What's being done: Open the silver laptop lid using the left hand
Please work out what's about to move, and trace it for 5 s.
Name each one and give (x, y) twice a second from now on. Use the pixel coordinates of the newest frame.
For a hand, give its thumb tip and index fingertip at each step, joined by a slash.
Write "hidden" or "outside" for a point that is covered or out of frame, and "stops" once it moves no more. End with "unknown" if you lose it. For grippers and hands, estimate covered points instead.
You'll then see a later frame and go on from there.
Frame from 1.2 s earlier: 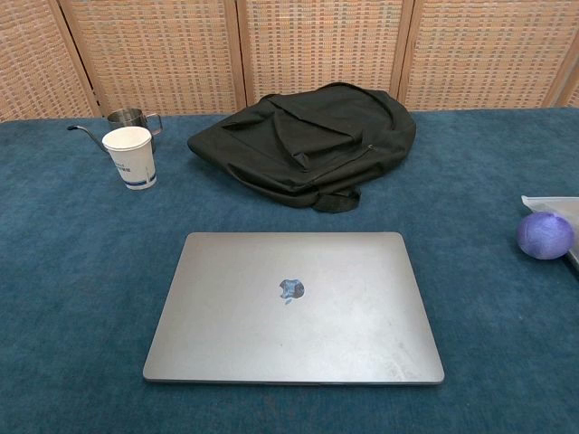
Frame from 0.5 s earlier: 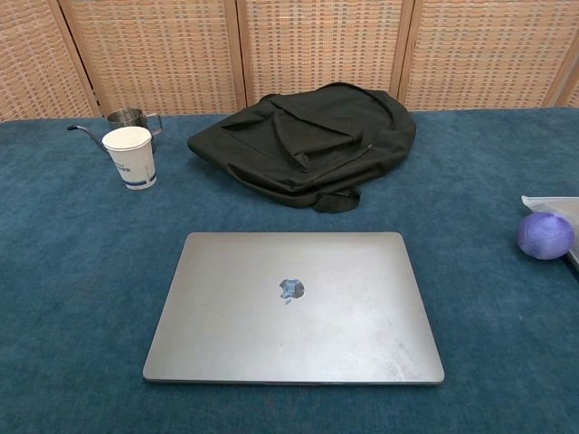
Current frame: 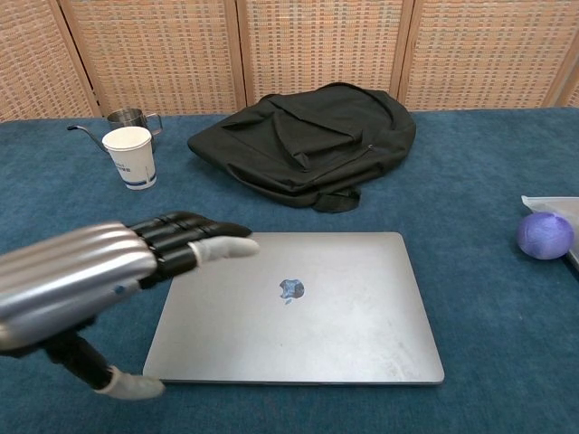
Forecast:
silver laptop: (294, 308) (294, 308) (294, 308) (294, 308) (296, 297) (299, 284) (303, 268) (305, 256) (305, 253) stops
left robot hand: (161, 388)/(256, 247) (269, 414)/(368, 295) (290, 403)/(382, 291) (290, 392)/(377, 283) (290, 372)/(371, 274) (290, 344)/(363, 258) (302, 309)/(371, 222) (310, 274)/(373, 184) (306, 236)/(364, 153) (299, 209)/(353, 133) (293, 202)/(345, 126)
right robot hand: outside outside outside outside outside outside outside outside outside (548, 260)/(471, 255) (481, 283)/(414, 281)

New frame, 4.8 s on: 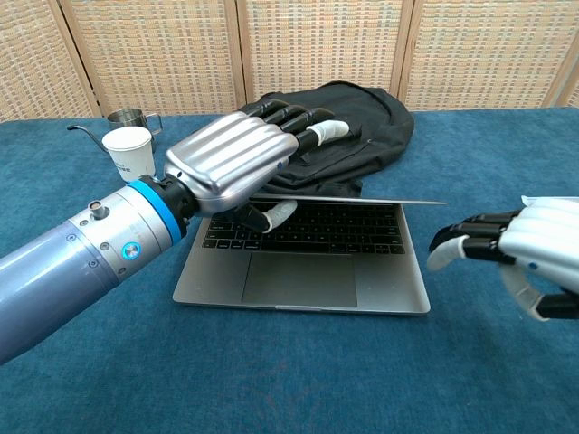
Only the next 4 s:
silver laptop: (303, 252) (302, 250) (301, 249) (301, 232) (303, 207) (303, 195) (302, 188) stops
left robot hand: (294, 204)/(346, 128) (292, 199)/(343, 123) (283, 193)/(332, 118) (254, 166)/(297, 93) (235, 123)/(273, 51) (241, 95)/(276, 26) (236, 71)/(264, 6) (241, 65)/(270, 1) (191, 26)/(222, 0)
right robot hand: (505, 269)/(432, 266) (445, 304)/(387, 303) (432, 308)/(379, 307) (427, 309)/(376, 309) (424, 308)/(374, 309) (422, 308)/(372, 309) (421, 307)/(371, 309) (422, 308)/(373, 310) (465, 223)/(402, 226)

